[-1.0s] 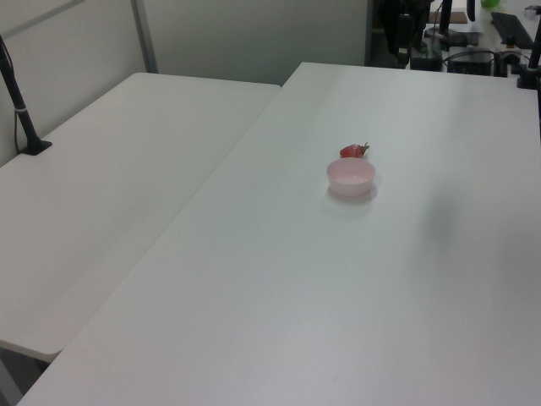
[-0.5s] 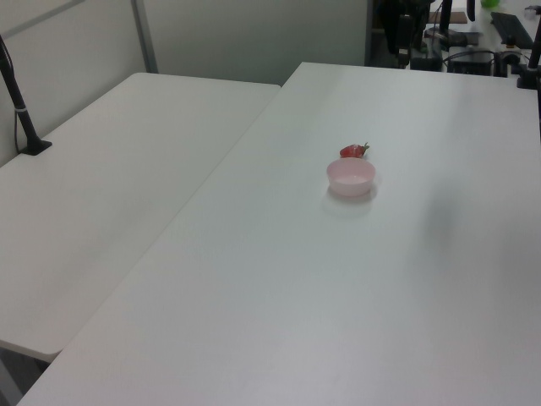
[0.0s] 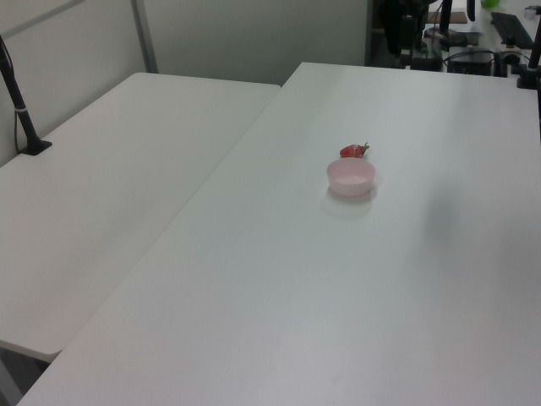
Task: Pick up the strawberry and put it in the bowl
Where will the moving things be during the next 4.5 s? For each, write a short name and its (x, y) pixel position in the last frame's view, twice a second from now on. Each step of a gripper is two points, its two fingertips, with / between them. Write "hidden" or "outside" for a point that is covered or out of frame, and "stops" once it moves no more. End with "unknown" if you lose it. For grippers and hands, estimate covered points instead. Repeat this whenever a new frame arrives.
red strawberry: (353, 151) (353, 151) (353, 151) (353, 151) (351, 148) (346, 139) (355, 148) (355, 166) (352, 180) (349, 180)
gripper: (415, 48)/(406, 64) (399, 62)/(399, 81) (371, 106)/(364, 126) (362, 137)/(351, 156) (356, 151)/(346, 163) (347, 143)/(341, 150) (359, 139)/(354, 147) (359, 161)/(351, 172) (371, 130)/(352, 148) (412, 68)/(391, 86)

